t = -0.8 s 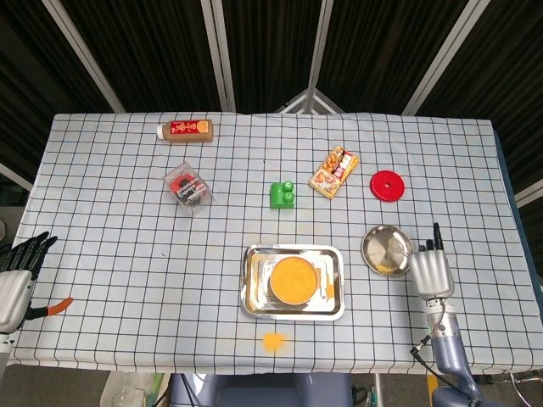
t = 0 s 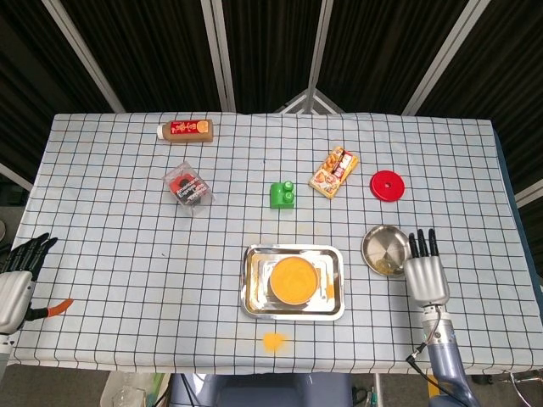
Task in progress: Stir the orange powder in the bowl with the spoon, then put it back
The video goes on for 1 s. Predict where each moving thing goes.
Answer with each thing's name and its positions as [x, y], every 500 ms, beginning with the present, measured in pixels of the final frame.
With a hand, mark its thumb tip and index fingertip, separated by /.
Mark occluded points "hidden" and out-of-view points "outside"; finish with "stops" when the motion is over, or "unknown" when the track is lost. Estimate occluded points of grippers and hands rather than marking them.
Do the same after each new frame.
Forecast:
right hand: [411, 265]/[411, 234] [425, 270]/[419, 224] [447, 282]/[438, 231]

